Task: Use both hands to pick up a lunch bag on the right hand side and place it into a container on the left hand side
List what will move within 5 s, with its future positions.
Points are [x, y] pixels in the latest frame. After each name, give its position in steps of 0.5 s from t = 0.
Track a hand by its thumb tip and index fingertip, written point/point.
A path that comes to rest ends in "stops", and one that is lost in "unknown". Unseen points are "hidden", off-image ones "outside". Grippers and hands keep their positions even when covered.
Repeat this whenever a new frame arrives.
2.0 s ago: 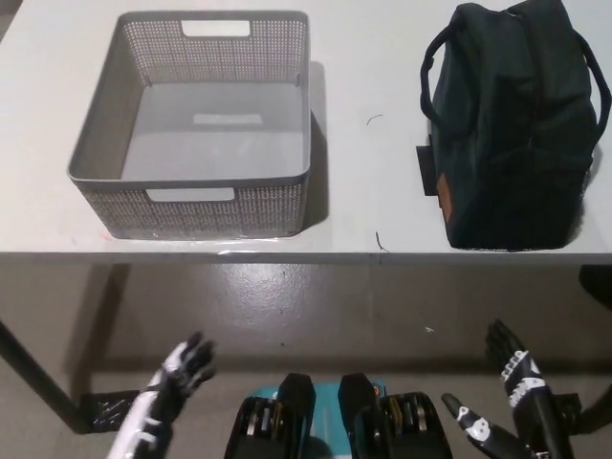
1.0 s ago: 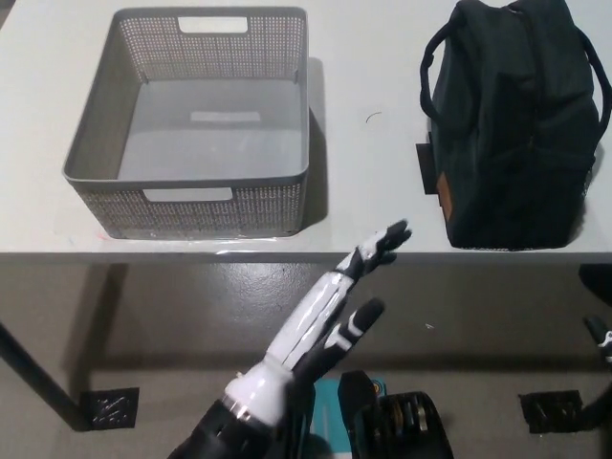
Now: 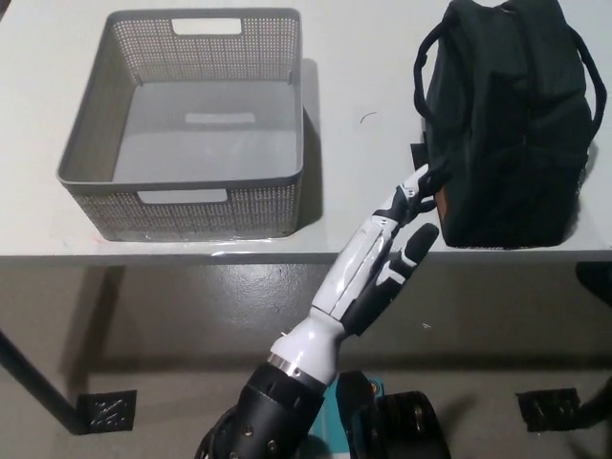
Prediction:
black lunch bag: [514, 125] [514, 125] [514, 125] [514, 125] [514, 125] [514, 125] [509, 124] [489, 128] [468, 136] [495, 145] [531, 116]
left robot hand: [434, 227]/[445, 164] [451, 131]/[456, 81] [482, 11]/[478, 0] [473, 0]/[462, 0] [448, 0]/[440, 0] [447, 10]/[445, 12] [440, 59]/[438, 72] [427, 102]/[424, 112] [415, 123]/[419, 121] [438, 132]/[447, 122] [481, 90]/[493, 77]
right robot hand: [610, 268]/[610, 191] [595, 217]/[610, 142] [595, 173]/[610, 96] outside outside [598, 16]/[608, 9] [590, 70]/[590, 54] [566, 110]/[559, 80] [528, 133]/[540, 96] [539, 144]/[580, 100] [590, 108]/[610, 62]

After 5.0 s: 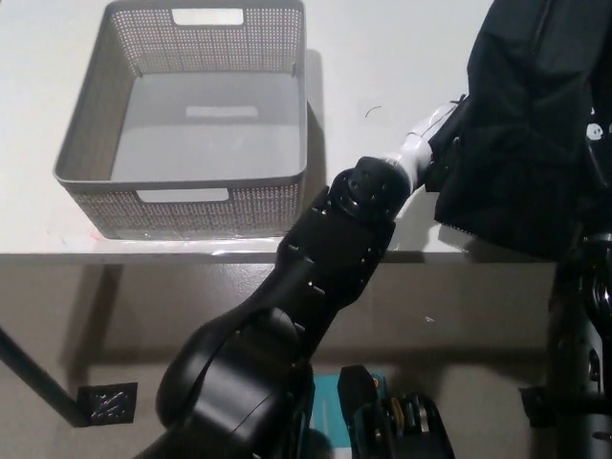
black lunch bag: [531, 116] [520, 46] [437, 8] [280, 10] [154, 46] [149, 64] [166, 75] [170, 77] stops
left robot hand: [481, 90]/[493, 77] [466, 5]/[477, 0] [366, 0]/[373, 0] [203, 0]/[206, 0] [73, 0]/[67, 0] [58, 0]/[43, 0] [11, 4]/[12, 8] [0, 120]/[2, 104] [39, 247]/[52, 215] [137, 379]/[181, 341] [163, 430]/[201, 394]
right robot hand: [590, 108]/[610, 62] [590, 9]/[610, 0] [494, 0]/[516, 0] [331, 0]/[348, 0] [179, 1]/[208, 0] [157, 6]/[198, 0] [238, 22]/[282, 0] [347, 102]/[391, 44] [407, 223]/[451, 147] [424, 398]/[468, 319] [423, 439]/[464, 374]

